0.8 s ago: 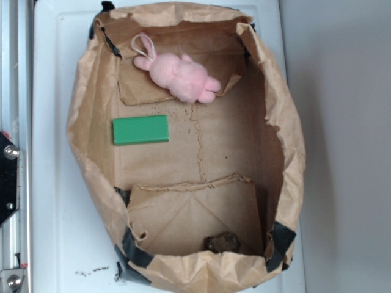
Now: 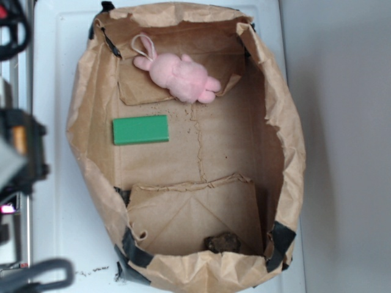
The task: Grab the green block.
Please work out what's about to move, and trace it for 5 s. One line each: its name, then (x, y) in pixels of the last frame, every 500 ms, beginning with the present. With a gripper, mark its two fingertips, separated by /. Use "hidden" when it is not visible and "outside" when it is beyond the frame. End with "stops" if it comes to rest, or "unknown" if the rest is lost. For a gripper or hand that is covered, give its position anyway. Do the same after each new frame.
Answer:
green block: (141, 130) (141, 130) (141, 130) (141, 130) (141, 130) (141, 130) (141, 130) (141, 130) (141, 131) (142, 133) (144, 137)
black robot gripper: outside (127, 170)/(133, 82) (146, 154)/(154, 74) (153, 149)/(161, 73) (141, 153)/(148, 81) (145, 156)/(148, 89) (167, 159)/(167, 95) (161, 166)/(161, 102) (156, 171)/(155, 107) (158, 161)/(155, 112) (159, 151)/(156, 123)

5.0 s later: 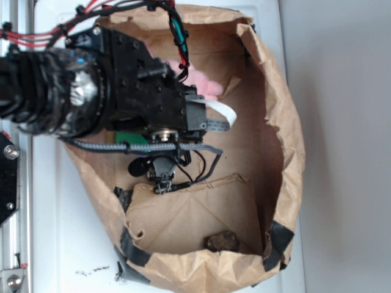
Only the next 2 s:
green block: (144, 137) (141, 130) (137, 123) (140, 154) (172, 172)
black robot gripper: (159, 151)/(156, 123) (162, 144)/(157, 114) (165, 137)/(159, 105) (164, 173)/(159, 133) (187, 195)/(187, 151)

